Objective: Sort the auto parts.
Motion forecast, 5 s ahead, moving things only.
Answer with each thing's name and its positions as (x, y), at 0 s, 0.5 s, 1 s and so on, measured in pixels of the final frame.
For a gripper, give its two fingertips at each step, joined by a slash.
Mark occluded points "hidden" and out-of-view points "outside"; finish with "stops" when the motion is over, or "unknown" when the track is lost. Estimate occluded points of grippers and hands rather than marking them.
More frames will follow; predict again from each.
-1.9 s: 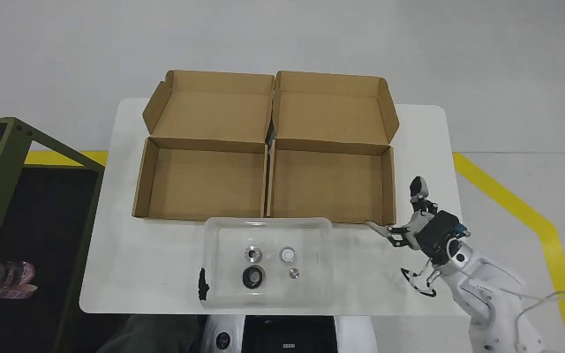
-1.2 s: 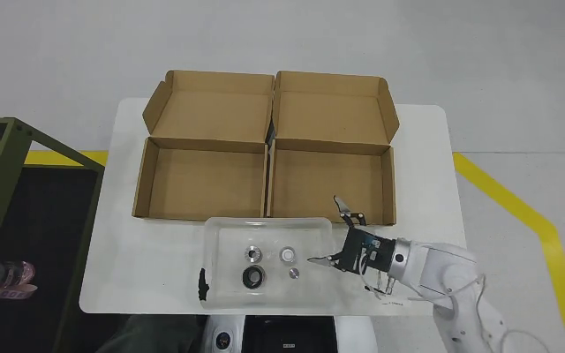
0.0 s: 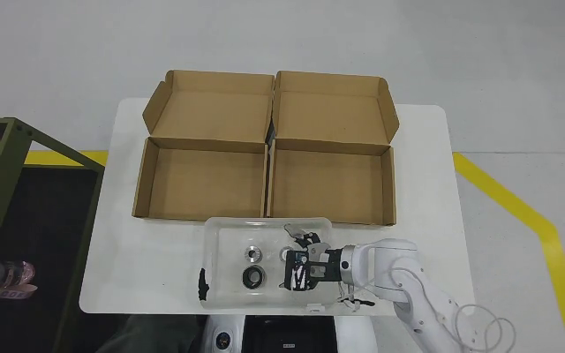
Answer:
white plastic bottle: (288, 255) (287, 254) (283, 251) (288, 232) (305, 198) (299, 178) (297, 168) stops
robot's right gripper: (281, 288)/(286, 227) (279, 267)/(282, 239) (273, 261)/(275, 243) (282, 238)/(285, 218) (297, 205)/(303, 185) (290, 184)/(296, 167) (288, 171)/(294, 157) (288, 167)/(294, 154) (284, 174)/(295, 151) (283, 182)/(299, 137) (285, 232)/(295, 166)

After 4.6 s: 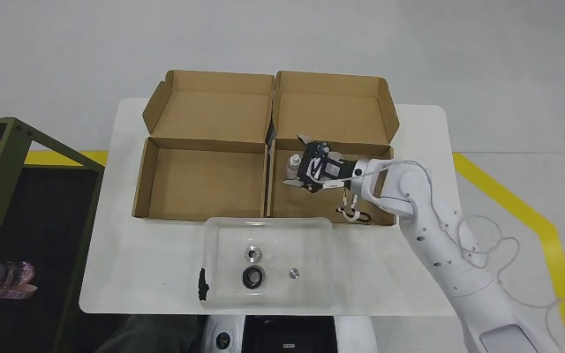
small vial with silver cap: (294, 274) (294, 274) hidden (294, 274) (294, 274) (294, 274) (290, 272) (283, 257) (294, 226) (309, 205) hidden
robot's right gripper: (283, 185)/(300, 137) (285, 240)/(293, 174) (283, 286)/(281, 222) (294, 295)/(288, 235) (296, 293)/(288, 242) (293, 285)/(288, 256) (286, 280)/(284, 272) (275, 263)/(274, 254) (287, 233)/(288, 223) (311, 196)/(314, 187) (306, 184)/(308, 176)

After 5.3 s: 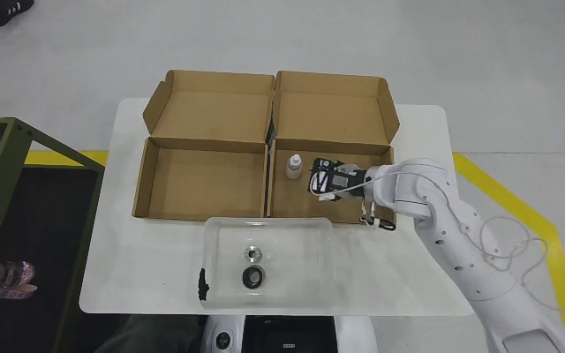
silver metal bushing: (253, 254) (253, 254) (253, 254) (253, 254) (253, 254) (253, 254) (253, 254) hidden (253, 254) (251, 253) (243, 247)
robot's right gripper: (310, 181)/(312, 174) (315, 180)/(317, 173) (310, 185)/(316, 162) (307, 191)/(315, 164) (274, 239)/(277, 205) (255, 259)/(253, 227) (258, 264)/(255, 234) (256, 262)/(253, 234) (253, 263)/(249, 235) (248, 259)/(246, 244) (236, 257)/(234, 241)

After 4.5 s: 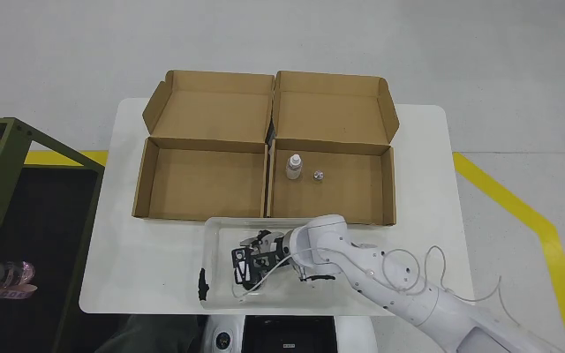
silver metal bushing: (252, 253) (243, 247) (239, 238) hidden hidden hidden hidden hidden hidden (243, 169) (243, 169)
robot's right gripper: (248, 260)/(246, 243) (237, 257)/(235, 241) (236, 241)/(235, 223) (238, 213)/(239, 196) (236, 187)/(238, 171) (236, 174)/(238, 160) (237, 174)/(238, 160) (237, 180)/(240, 158) (218, 187)/(221, 160) (219, 233)/(220, 201) (233, 275)/(232, 241)

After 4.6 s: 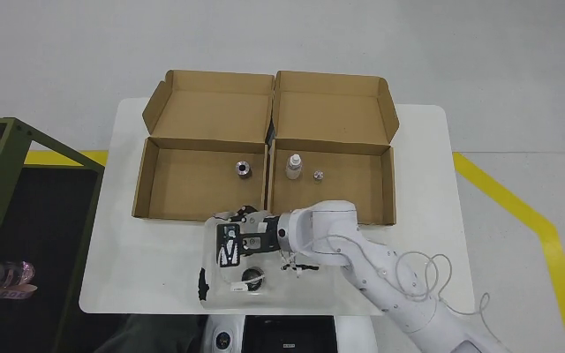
black cylindrical sleeve: (252, 279) (252, 279) (252, 279) (252, 278) (251, 273) (245, 257) (240, 242) (234, 220) (231, 190) (235, 190) (236, 192)
robot's right gripper: (220, 246)/(221, 212) (237, 280)/(235, 246) (250, 293)/(247, 258) (253, 298)/(249, 258) (248, 291)/(244, 254) (240, 283)/(237, 257) (234, 263)/(234, 235) (228, 234)/(230, 204) (226, 202)/(230, 176) stops

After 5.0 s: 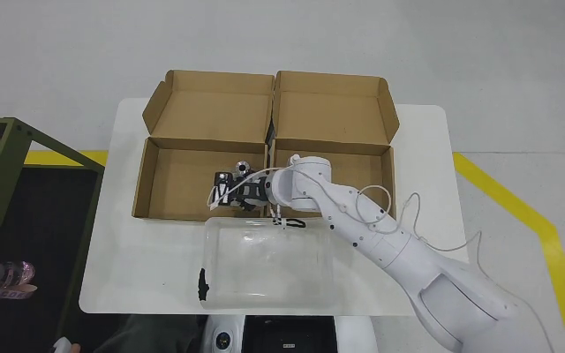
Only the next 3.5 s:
robot's right gripper: (228, 202)/(231, 180) (229, 207)/(232, 176) (212, 205)/(219, 147) (240, 209)/(261, 138) (301, 207)/(341, 144) (353, 201)/(406, 156) (377, 201)/(434, 165) (383, 200)/(440, 167)

